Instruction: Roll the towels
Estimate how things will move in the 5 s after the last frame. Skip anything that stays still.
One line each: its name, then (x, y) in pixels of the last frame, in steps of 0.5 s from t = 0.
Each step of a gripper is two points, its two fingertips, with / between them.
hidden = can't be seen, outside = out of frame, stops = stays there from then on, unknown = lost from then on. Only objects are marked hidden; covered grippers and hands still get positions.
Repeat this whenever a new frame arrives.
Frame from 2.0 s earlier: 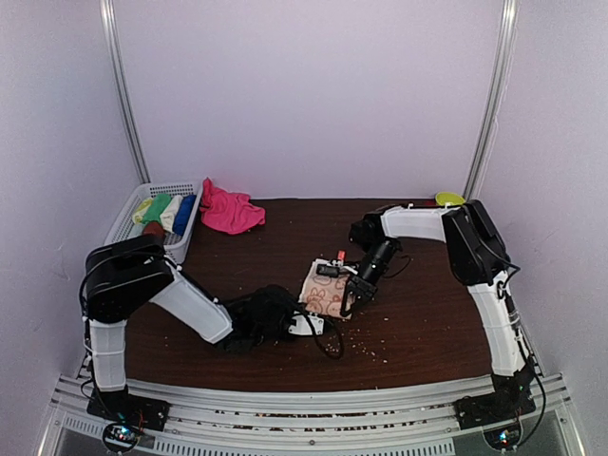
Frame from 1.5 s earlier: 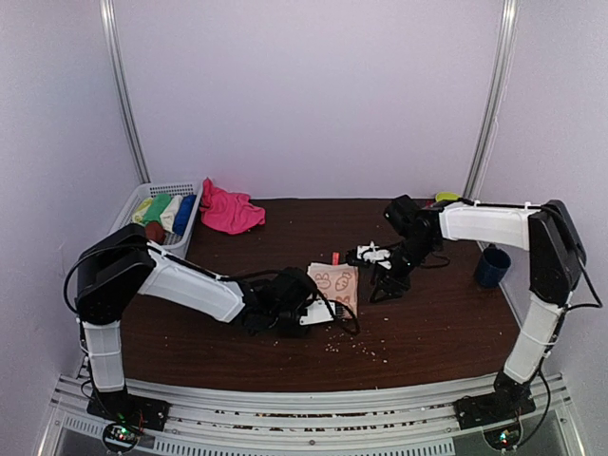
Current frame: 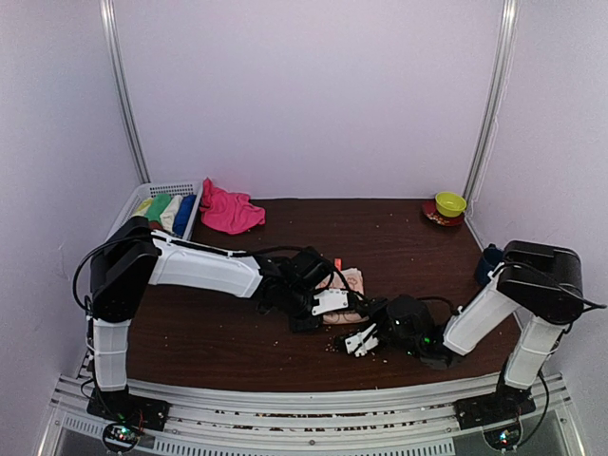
peach patterned towel: (339, 295) (338, 294) (333, 294) (329, 292) (328, 291) (332, 297) (337, 303) (339, 305) (339, 304) (340, 305) (343, 309)
left gripper: (327, 318)/(320, 324) (327, 318)/(320, 324) (312, 318)/(305, 326) (297, 319)/(290, 328) (287, 313)/(283, 324) (297, 302)/(296, 318) (310, 304)/(308, 320) (315, 310)/(312, 322) (319, 313)/(314, 323) (323, 317)/(317, 325) (325, 326)/(320, 335)
right gripper: (358, 306)/(359, 316) (355, 306)/(357, 315) (350, 310)/(352, 317) (347, 307)/(349, 314) (345, 309)/(348, 314) (348, 318)/(352, 320) (353, 324)/(357, 326) (355, 325)/(358, 327) (355, 325)/(359, 327) (360, 325)/(364, 327) (388, 324)/(392, 326)

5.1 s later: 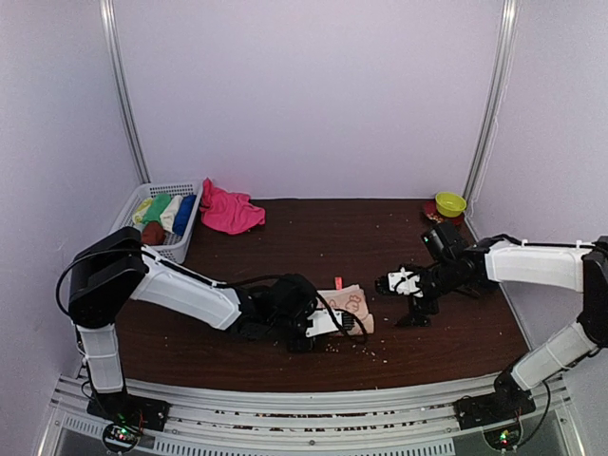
peach patterned towel: (344, 310) (347, 308) (346, 306) (341, 305) (331, 305) (325, 303) (327, 303) (330, 305) (334, 309) (339, 311) (345, 315)
left gripper: (325, 328)/(321, 338) (330, 325)/(325, 333) (328, 322)/(327, 331) (321, 320)/(324, 330) (299, 322)/(299, 331) (281, 322)/(276, 331) (297, 312)/(292, 324) (314, 307)/(307, 320) (320, 316)/(313, 326) (324, 321)/(318, 329) (329, 332)/(324, 343)
right gripper: (395, 324)/(400, 326) (374, 304)/(379, 309) (361, 299)/(366, 306) (355, 306)/(359, 312) (349, 306)/(351, 315) (338, 318)/(343, 321) (339, 318)/(343, 320) (342, 320)/(346, 322) (346, 327)/(350, 329) (353, 330)/(357, 332) (375, 319)/(379, 321)

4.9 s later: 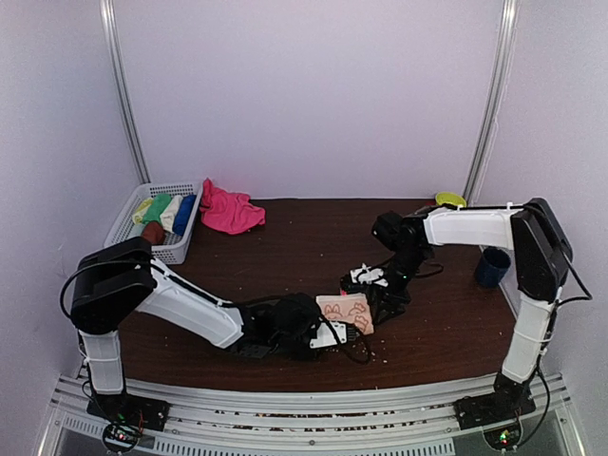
peach patterned towel: (344, 314) (351, 315) (352, 315) (351, 314) (348, 314) (346, 313) (341, 309) (336, 305) (333, 302) (333, 299) (336, 295)
left gripper: (328, 333)/(323, 344) (335, 330)/(330, 340) (333, 322)/(336, 332) (330, 316)/(335, 331) (329, 314)/(334, 330) (325, 313)/(331, 328) (306, 309)/(311, 321) (286, 306)/(291, 314) (286, 311)/(291, 317) (301, 309)/(308, 315) (318, 301)/(329, 309)
right gripper: (372, 322)/(376, 324) (389, 299)/(394, 305) (384, 303)/(390, 306) (361, 303)/(367, 308) (357, 307)/(363, 313) (355, 309)/(360, 315) (350, 311)/(356, 316) (345, 312)/(351, 317) (341, 310)/(345, 313) (340, 307)/(344, 309) (341, 301)/(345, 304)

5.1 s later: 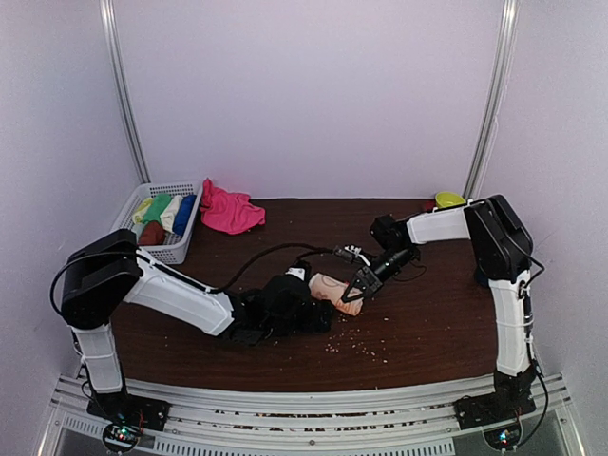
peach patterned towel: (336, 294) (337, 292) (338, 291) (339, 291) (339, 290) (339, 290) (340, 289) (340, 291) (343, 295) (326, 304) (269, 295)
left gripper: (323, 299)/(334, 308) (327, 285)/(343, 293) (330, 278)/(349, 288) (331, 273)/(352, 285) (333, 274)/(353, 284) (333, 276)/(353, 286) (335, 277)/(353, 285) (336, 279)/(350, 286) (337, 287)/(348, 294) (320, 299)/(328, 306) (266, 289)/(273, 296)
right gripper: (341, 299)/(345, 302) (344, 295)/(348, 298) (346, 295)/(349, 298) (346, 294)/(349, 297) (346, 294)/(349, 297) (346, 294)/(349, 297) (347, 293)/(350, 296) (347, 294)/(350, 297) (349, 299)/(352, 302) (359, 296)/(362, 298) (377, 294)/(380, 295)

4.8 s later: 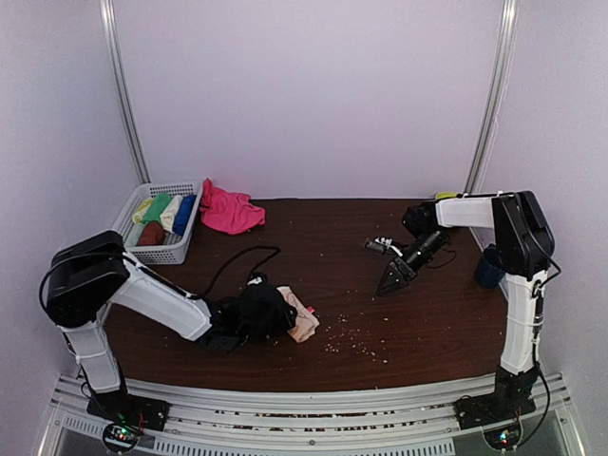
peach patterned towel: (295, 313) (218, 259) (165, 202) (171, 211) (175, 220) (177, 227) (183, 228) (190, 233) (188, 236) (185, 238) (181, 240)
white plastic basket: (155, 223) (155, 223) (155, 223) (155, 223) (155, 223) (156, 225) (161, 228) stops
left gripper: (290, 307)/(296, 314) (219, 252)/(227, 258) (168, 211)/(176, 217) (172, 213)/(182, 215) (174, 221)/(186, 221) (174, 229)/(187, 230) (183, 226)/(191, 229) (192, 227)/(195, 232) (190, 232)/(193, 236) (186, 234)/(189, 239) (182, 238)/(185, 242)

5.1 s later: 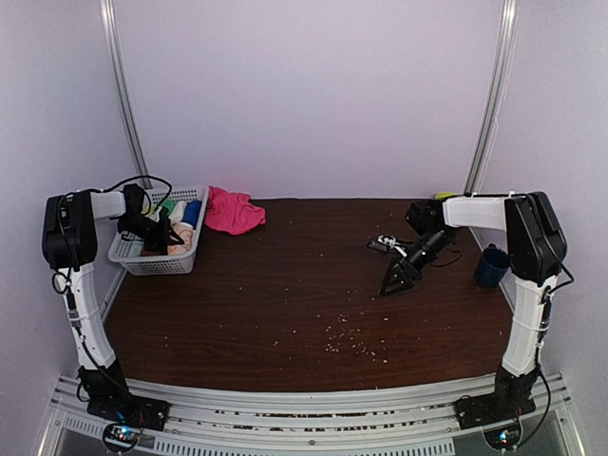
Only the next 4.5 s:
peach patterned towel: (181, 240) (178, 242) (175, 245) stops
left gripper: (181, 239)/(183, 243) (178, 243)/(181, 248) (170, 243)/(180, 241) (163, 239)/(181, 228) (174, 238)/(188, 234) (175, 246)/(186, 242) (173, 254)/(186, 248) (170, 254)/(184, 250) (172, 254)/(186, 250) (174, 219)/(186, 216)

